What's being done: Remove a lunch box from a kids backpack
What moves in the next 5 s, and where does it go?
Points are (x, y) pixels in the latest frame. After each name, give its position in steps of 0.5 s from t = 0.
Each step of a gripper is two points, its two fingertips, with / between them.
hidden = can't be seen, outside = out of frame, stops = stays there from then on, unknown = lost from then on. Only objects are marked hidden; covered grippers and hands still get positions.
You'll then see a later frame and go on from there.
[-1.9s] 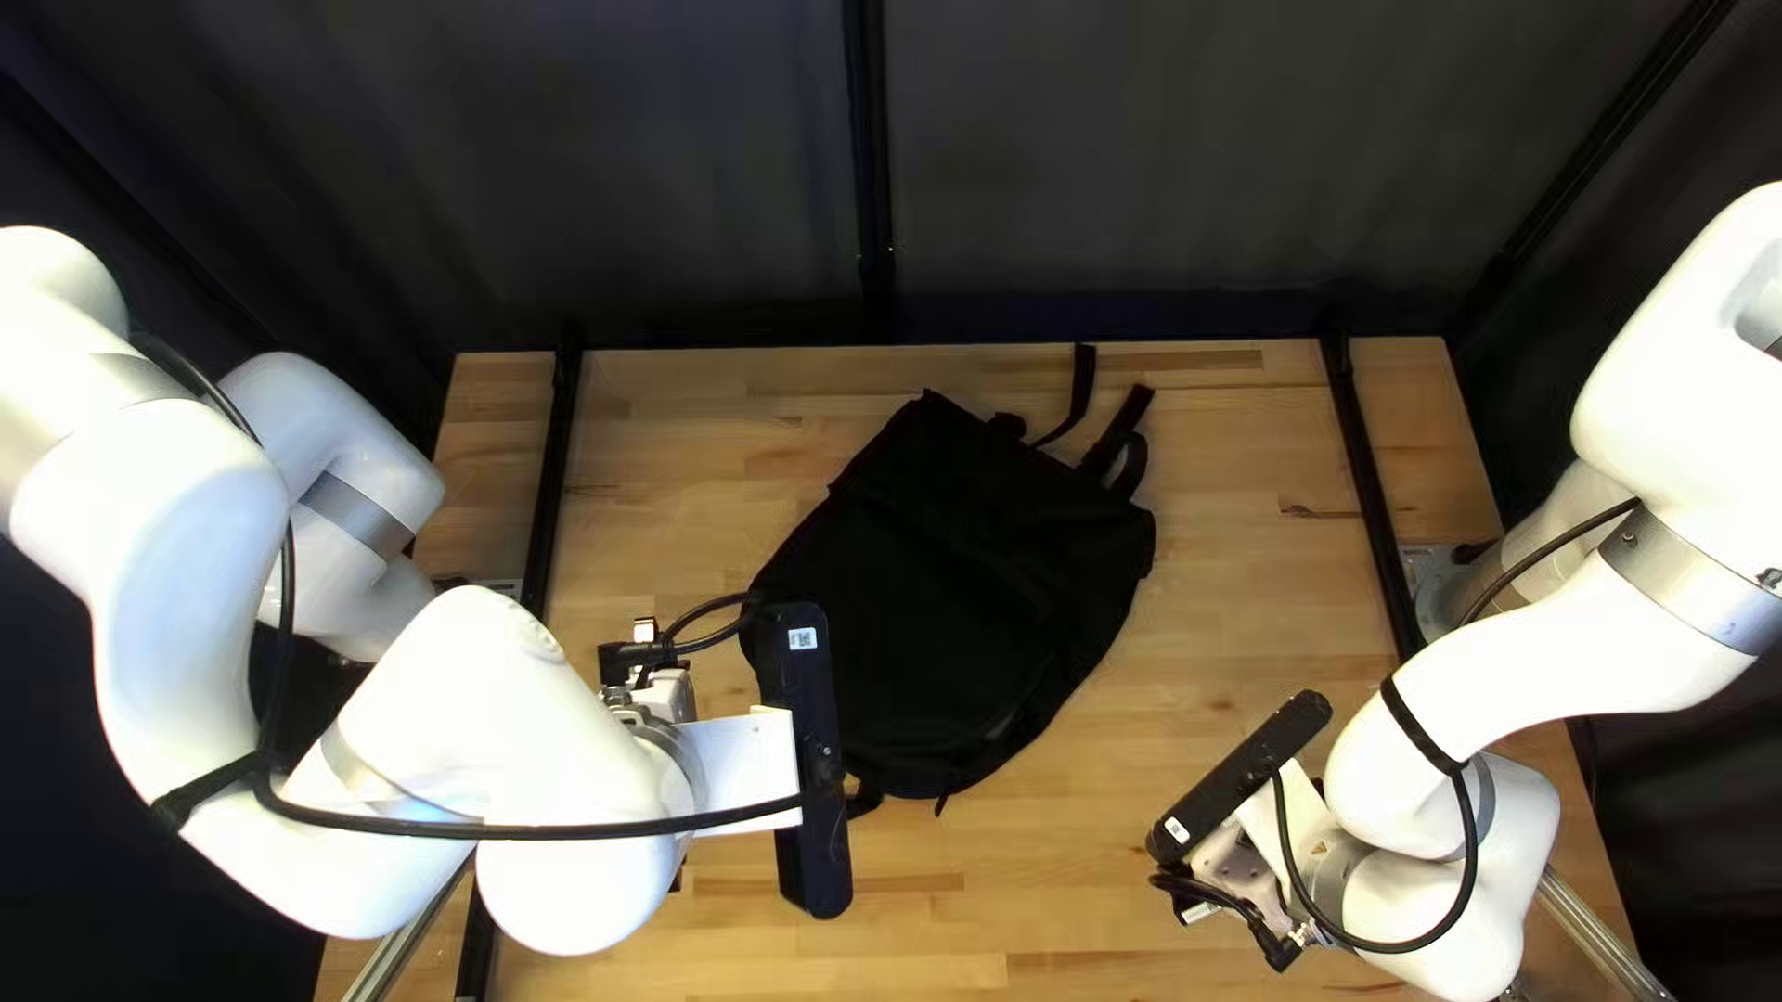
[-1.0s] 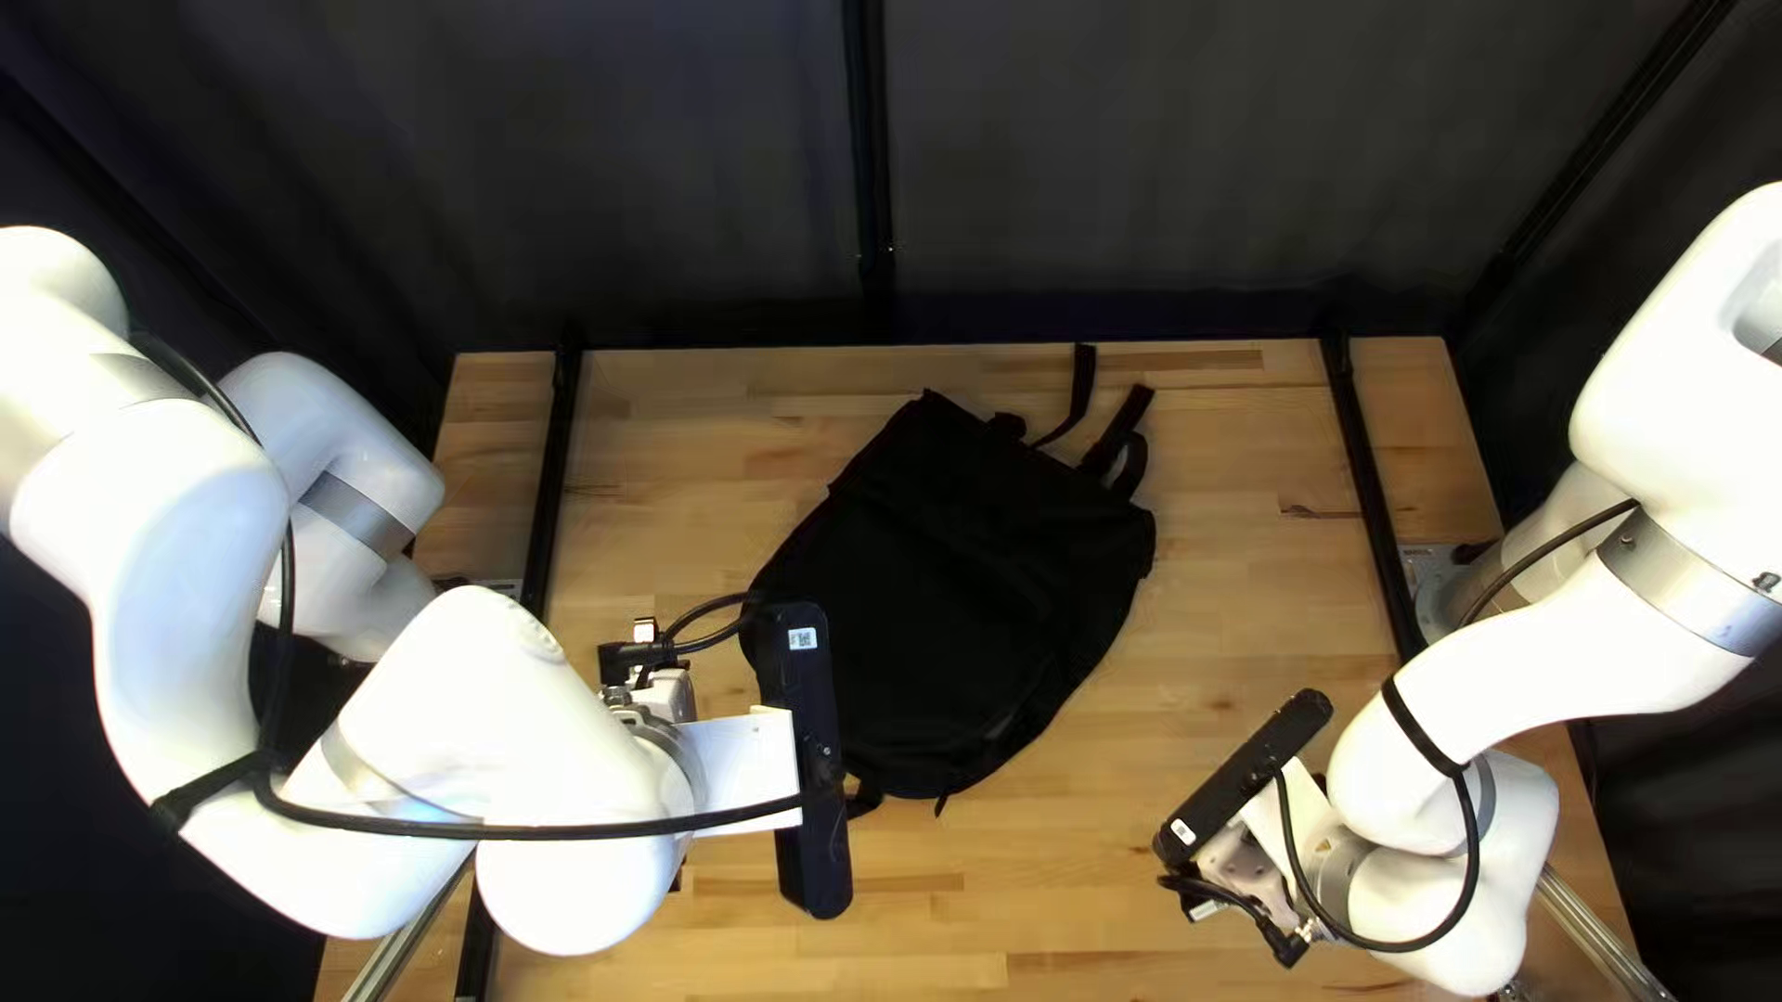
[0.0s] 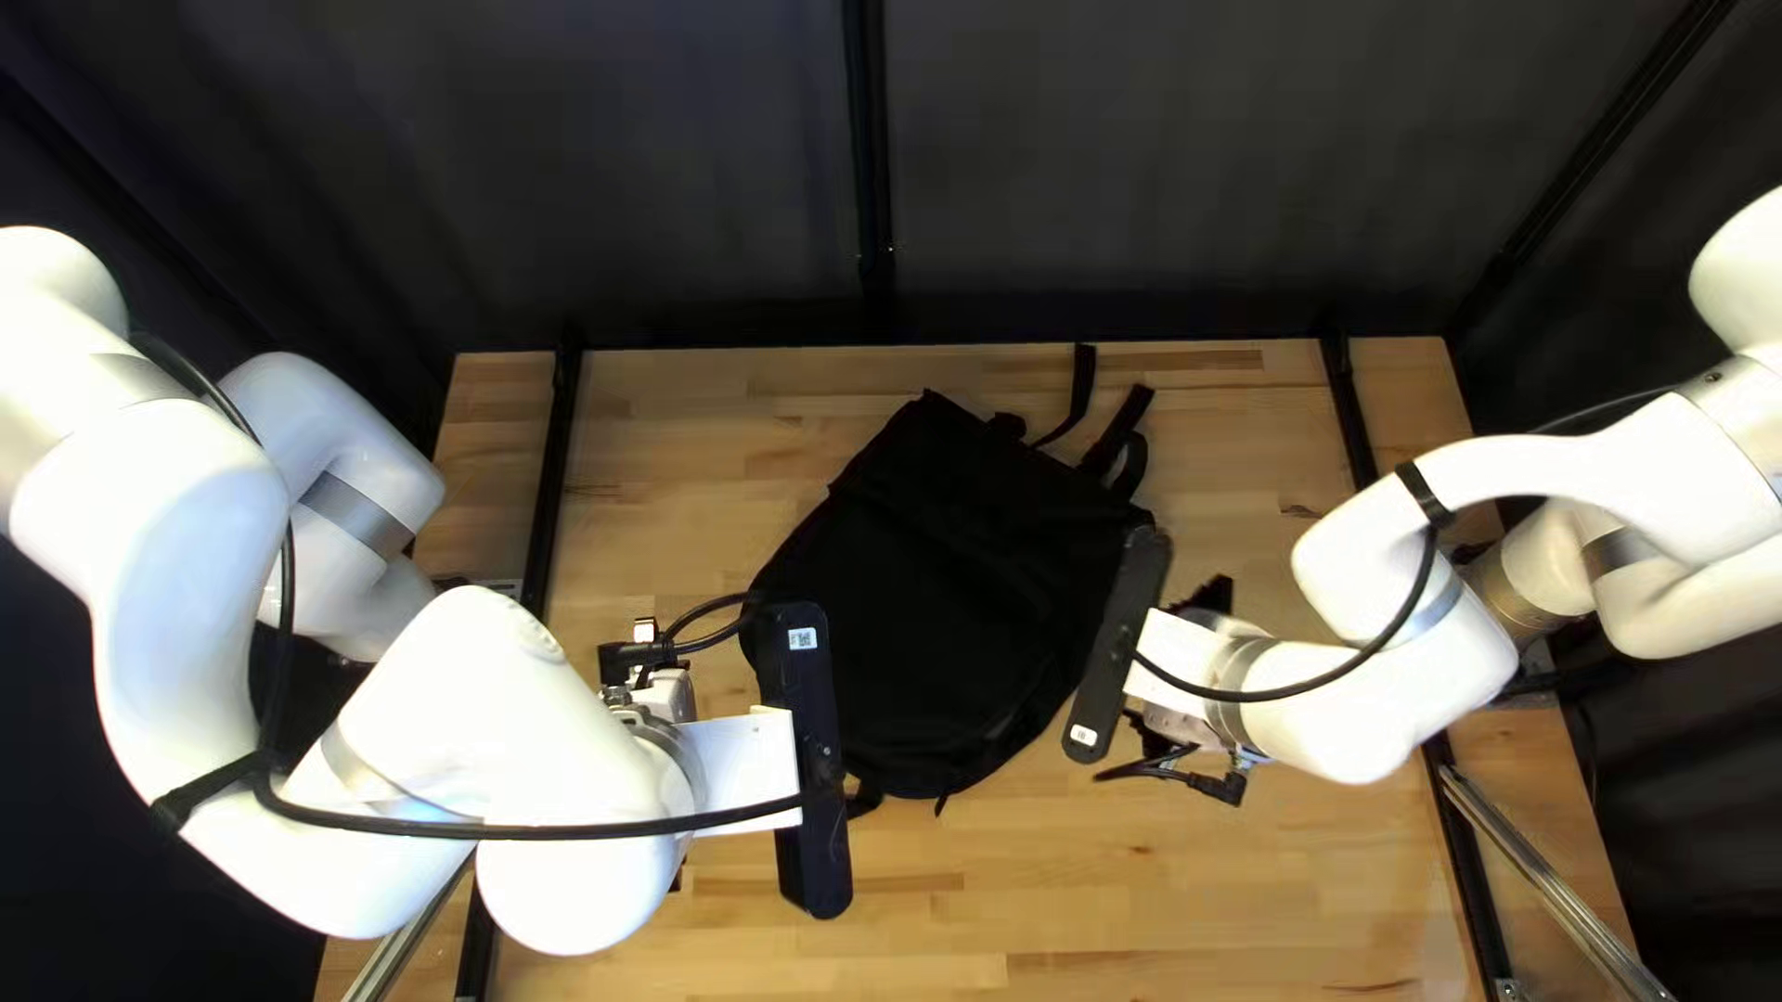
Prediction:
robot's left gripper: (668, 670)/(681, 796) (668, 670)/(681, 796) (668, 670)/(681, 796) (668, 670)/(681, 796) (667, 677)/(679, 804) (778, 749)/(781, 871) (799, 775)/(816, 889) (800, 783)/(818, 896) (833, 809)/(847, 921) (822, 766)/(850, 871) (821, 764)/(849, 868)
robot's right gripper: (1134, 709)/(1162, 612) (1140, 718)/(1127, 617) (1141, 719)/(1128, 618) (1125, 713)/(1092, 618) (1072, 692)/(1023, 611) (1055, 697)/(1000, 623) (1047, 702)/(993, 629) (1008, 674)/(1004, 669) (994, 661)/(994, 661) stops

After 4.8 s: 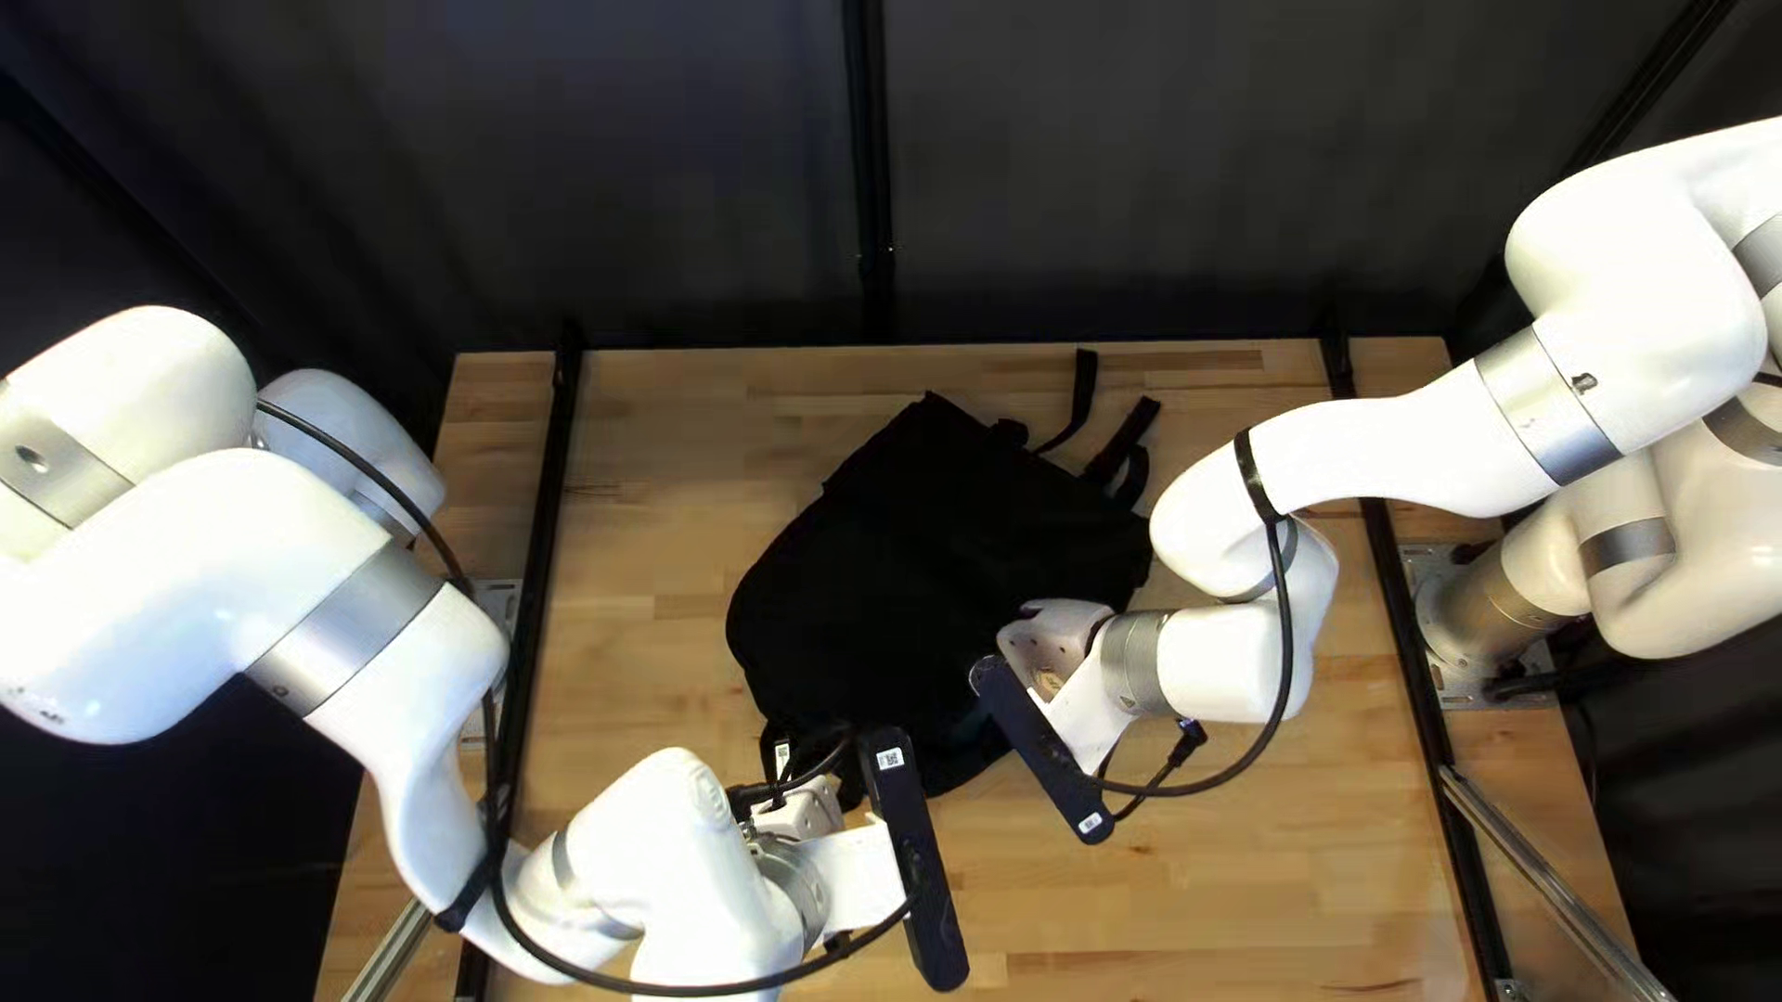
black backpack: (941, 598) (939, 598) (936, 598) (934, 598) (933, 598) (941, 606) (962, 617) (985, 623) (997, 629) (1008, 635) (1012, 643)
teal lunch box: hidden (908, 646) (906, 646) (904, 646) (902, 646) (911, 653) (929, 664) (947, 670) (956, 676) (964, 683) (967, 689)
robot's left gripper: (821, 764)/(849, 868) (825, 774)/(860, 877) (862, 784)/(898, 878) (873, 782)/(898, 841) (888, 792)/(888, 792) (879, 784)/(879, 784) (872, 765)/(872, 765) (860, 750)/(860, 750) (833, 725)/(833, 725) (810, 707)/(810, 707) (784, 682)/(784, 682)
robot's right gripper: (981, 664)/(981, 664) (979, 655)/(979, 655) (972, 660)/(972, 660) (964, 661)/(964, 661) (965, 665)/(965, 665) (979, 674)/(979, 674) (1013, 694)/(1013, 694) (1022, 699)/(1022, 699) (1030, 710)/(1030, 710) (1035, 722)/(1035, 722) (1038, 733)/(1038, 733)

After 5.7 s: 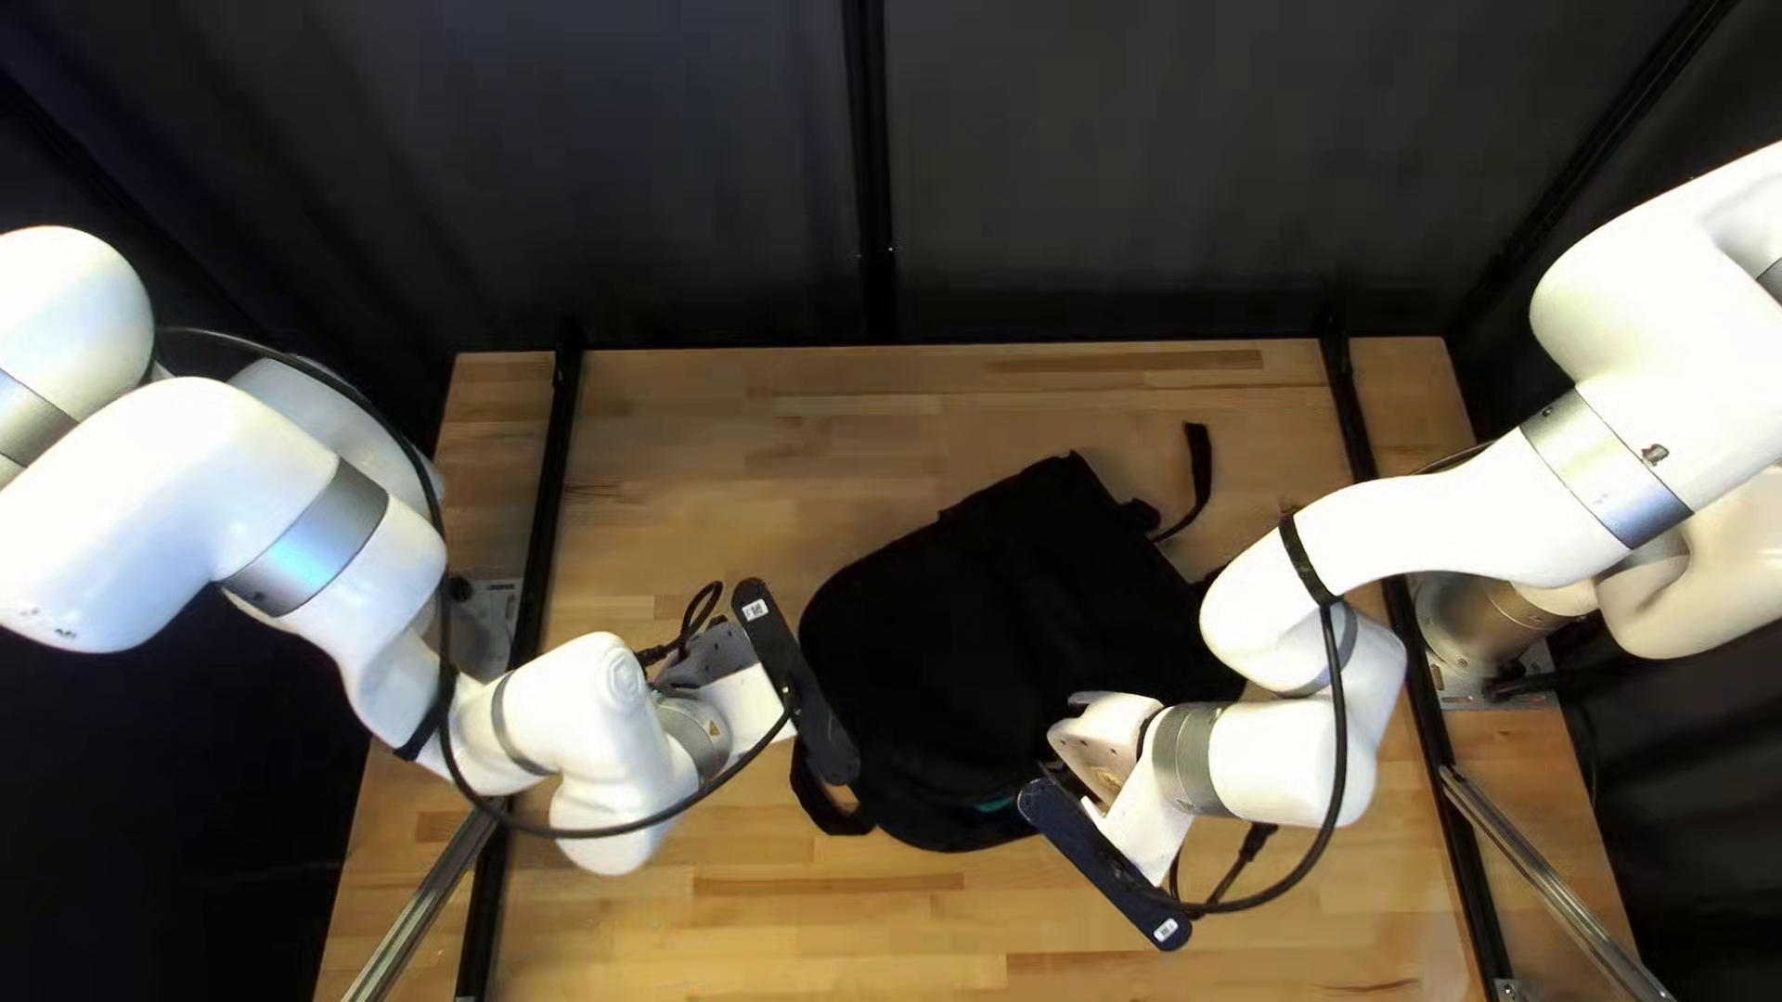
black backpack: (1016, 654) (1019, 657) (1019, 660) (1020, 663) (1025, 665) (1034, 663) (1043, 661) (1048, 647) (1046, 631) stops
teal lunch box: (972, 699) (972, 702) (972, 705) (973, 707) (976, 706) (982, 702) (988, 698) (993, 682) (990, 664) stops
robot's left gripper: (766, 640)/(766, 640) (767, 606)/(767, 606) (775, 577)/(775, 577) (799, 551)/(799, 551) (825, 523)/(825, 523) (861, 501)/(861, 501) (832, 453)/(868, 534) (737, 504)/(776, 592) (769, 595)/(807, 683) (815, 572)/(846, 663) (841, 592)/(866, 684)
robot's right gripper: (1039, 751)/(1039, 751) (1039, 758)/(1039, 758) (1037, 764)/(1037, 764) (1033, 768)/(1033, 768) (1032, 770)/(1032, 770) (1034, 768)/(1034, 768) (1038, 761)/(1038, 761) (1057, 726)/(1057, 726) (1065, 681)/(1065, 681) stops

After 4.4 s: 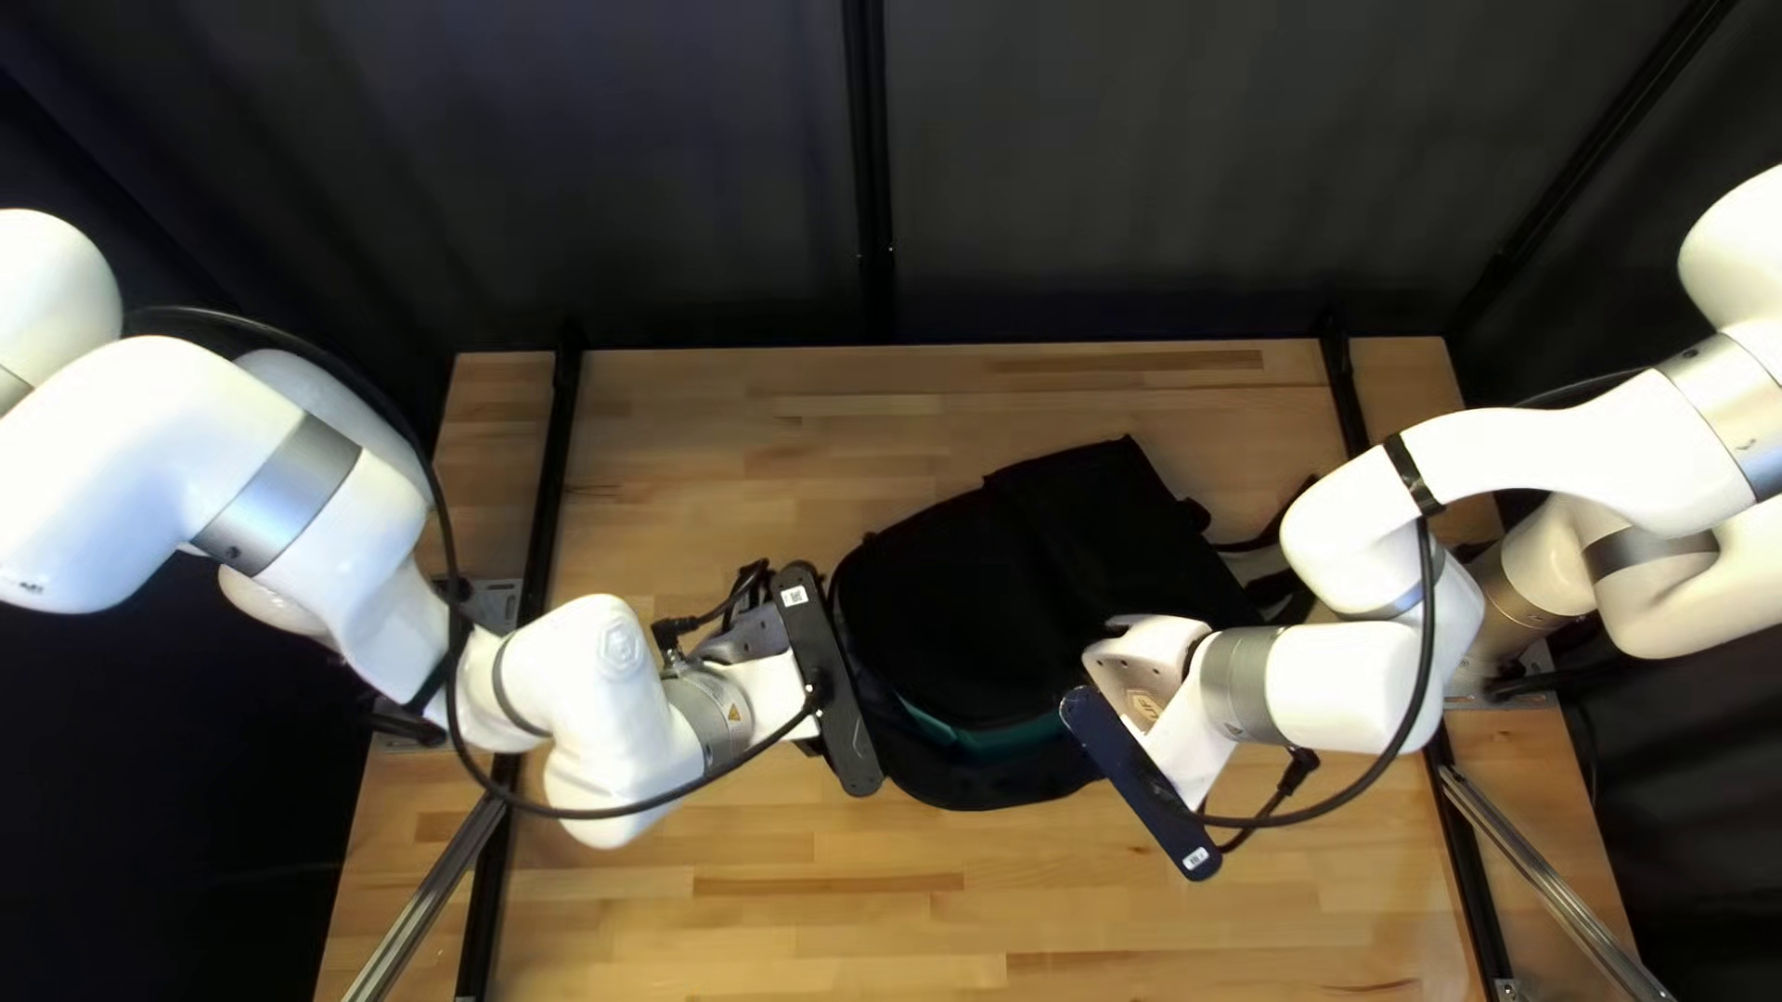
robot's left gripper: (808, 581)/(841, 672) (837, 584)/(864, 676) (845, 584)/(869, 675) (868, 605)/(868, 605) (870, 606)/(870, 606) (880, 599)/(880, 599) (879, 594)/(879, 594) (882, 591)/(882, 591) (884, 592)/(884, 592) (860, 551)/(887, 646) (812, 610)/(840, 705)
robot's right gripper: (1065, 677)/(1065, 677) (1069, 672)/(1069, 672) (1066, 677)/(1066, 677) (1063, 682)/(1063, 682) (1098, 716)/(1040, 643) (1070, 746)/(1027, 658) (1037, 781)/(1017, 684) (1003, 810)/(999, 710) (973, 722)/(973, 722) (966, 667)/(966, 667) (993, 626)/(993, 626)

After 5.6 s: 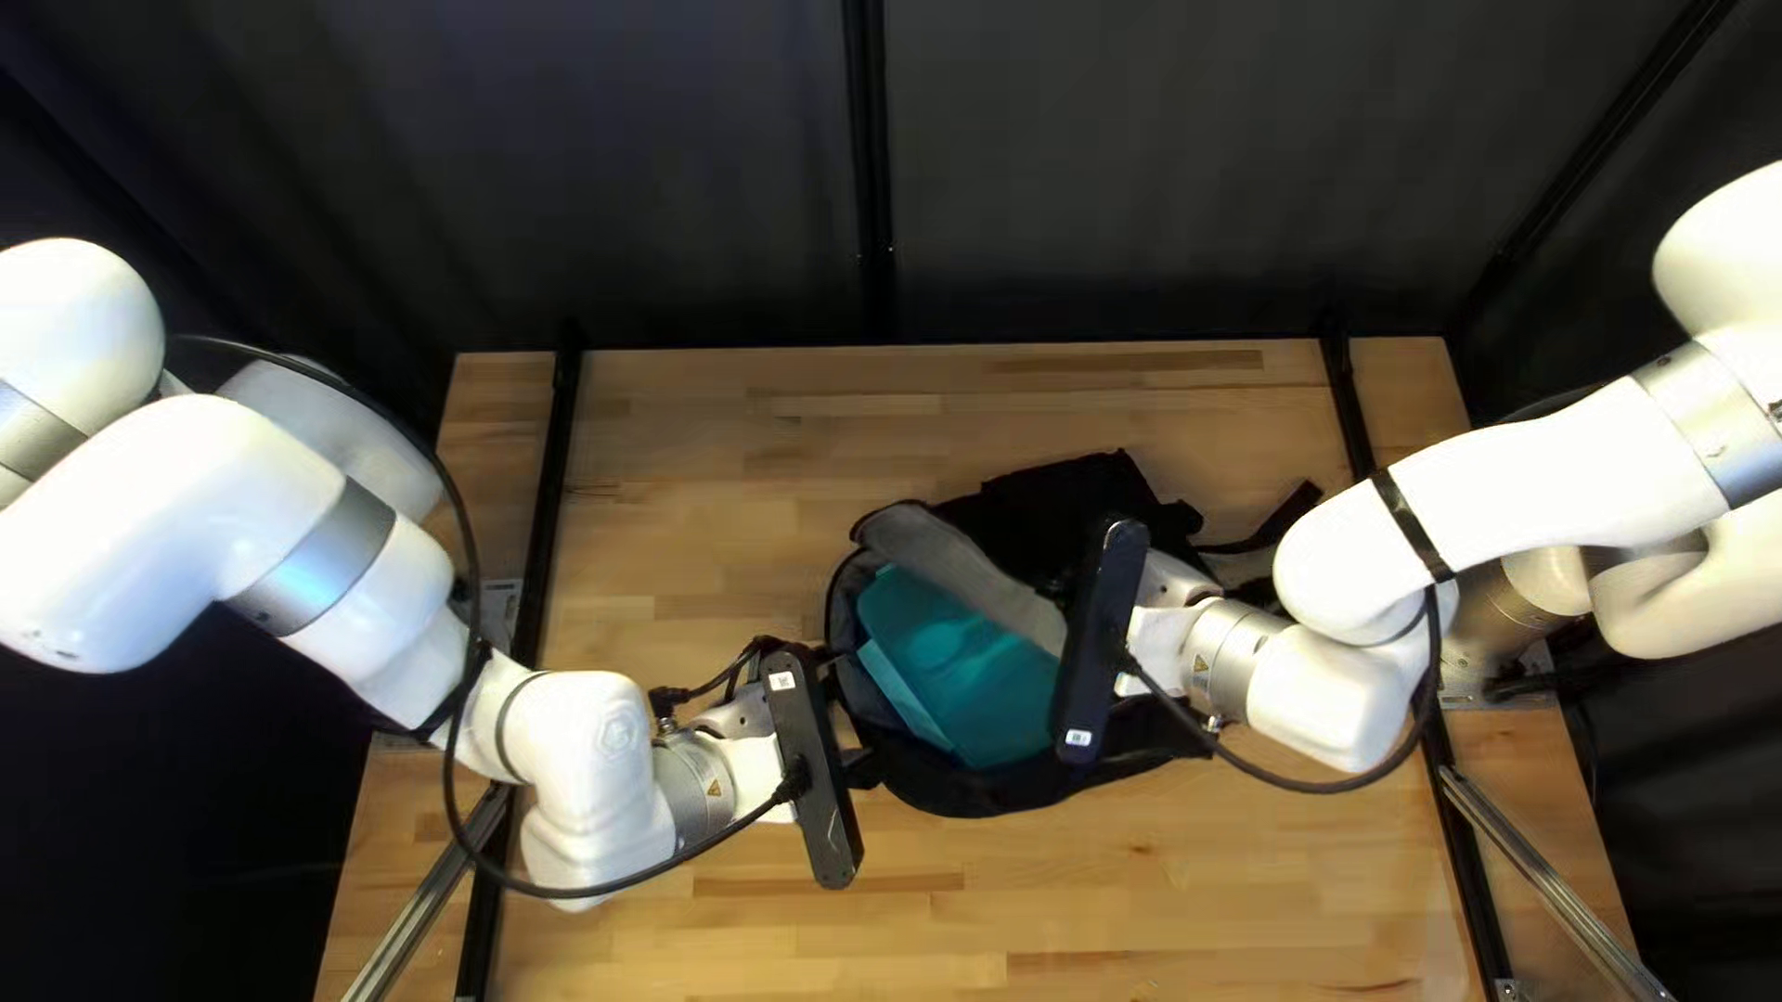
robot's left gripper: (828, 654)/(853, 748) (805, 593)/(831, 687) (842, 548)/(865, 640) (848, 588)/(870, 678) (850, 608)/(872, 697) (859, 599)/(879, 688) (886, 620)/(894, 707) (892, 629)/(893, 714) (907, 619)/(902, 704) (914, 646)/(914, 647) (913, 652)/(913, 652)
robot's right gripper: (1035, 572)/(1035, 572) (1067, 561)/(1067, 561) (1074, 563)/(1074, 563) (1067, 563)/(1067, 563) (1067, 561)/(1067, 561) (1067, 565)/(1067, 565) (1064, 566)/(1064, 566) (1058, 568)/(1058, 568) stops

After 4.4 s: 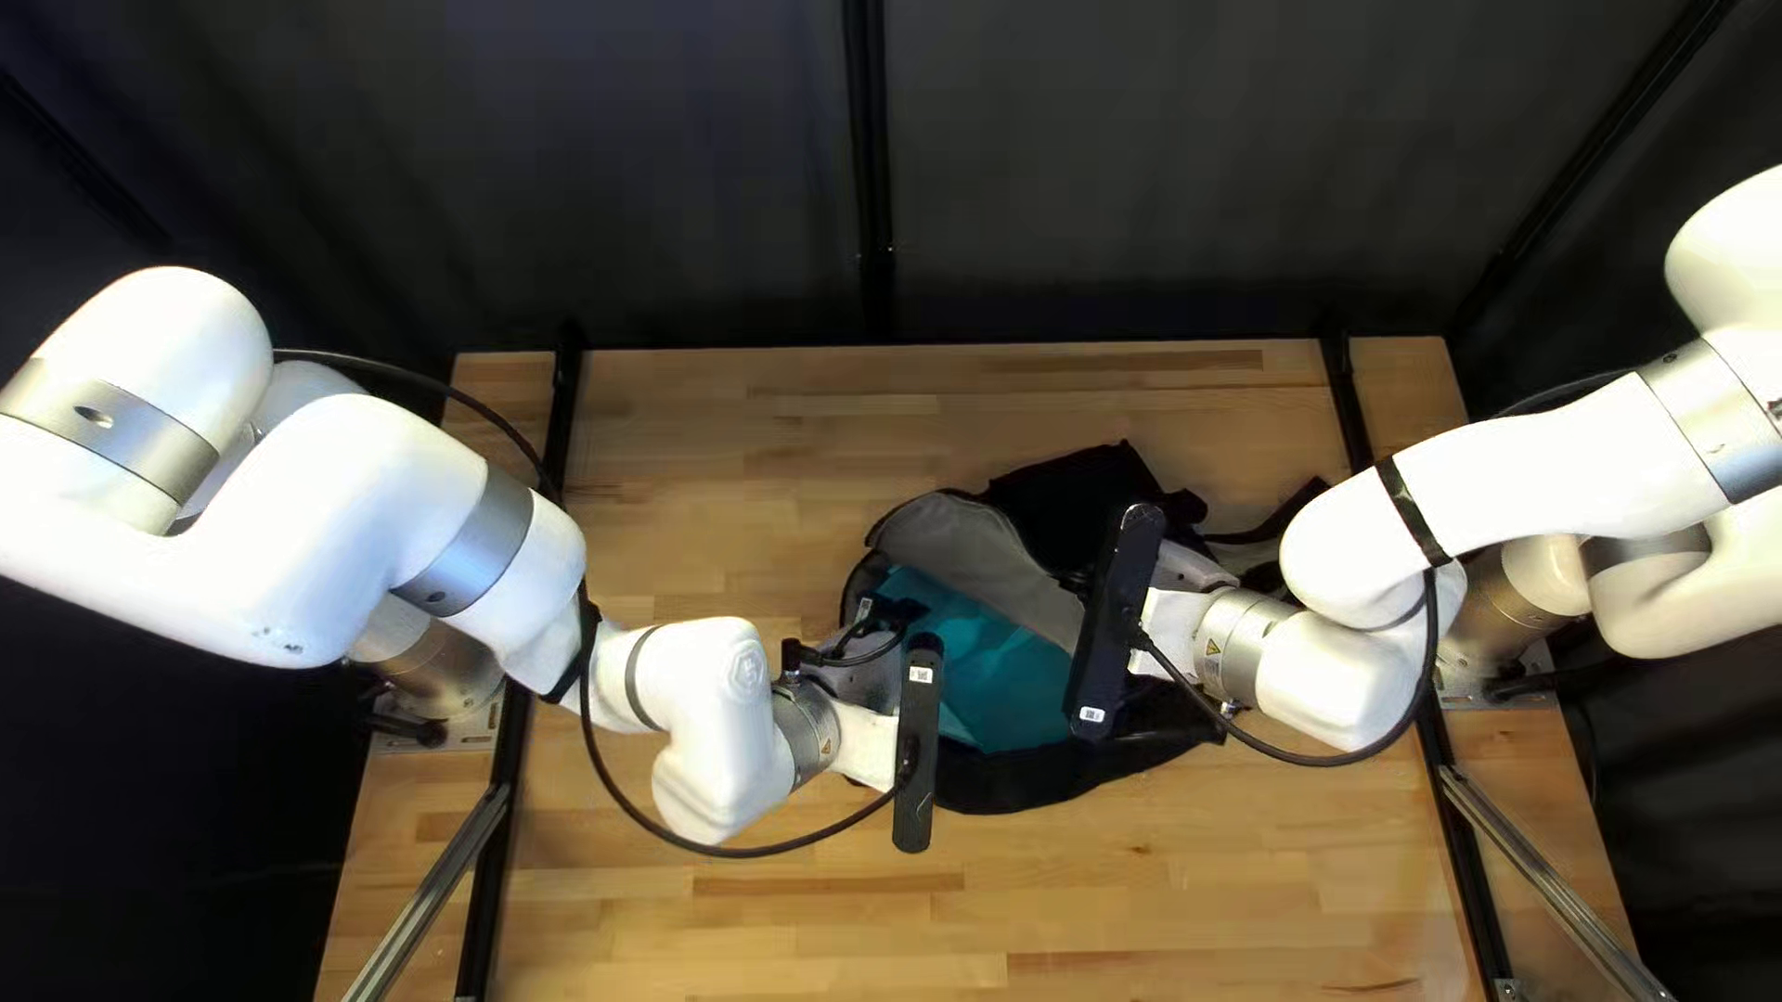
black backpack: (1050, 632) (1051, 614) (1052, 602) (1052, 607) (1052, 610) (1052, 612) (1052, 612) (1055, 610) (1058, 607) (1063, 609) (1115, 621)
teal lunch box: (986, 654) (981, 641) (975, 632) (968, 632) (961, 636) (950, 643) (937, 648) (912, 651) (842, 644) (771, 580) (728, 514)
robot's left gripper: (912, 637)/(911, 657) (913, 652)/(913, 652) (914, 631)/(914, 631) (904, 615)/(904, 615) (890, 617)/(890, 617) (875, 612)/(875, 612) (859, 618)/(859, 618) (819, 617)/(819, 617) (750, 603)/(750, 603) (689, 538)/(689, 538) (661, 487)/(661, 487)
robot's right gripper: (1058, 567)/(1058, 567) (1050, 568)/(1050, 568) (1050, 567)/(1050, 567) (1059, 563)/(1059, 563) (1059, 557)/(1059, 557) (1059, 549)/(1059, 549) (1062, 544)/(1062, 544) (1065, 545)/(1065, 545) (1070, 546)/(1070, 546) (1078, 553)/(1078, 553) (1152, 562)/(1152, 562)

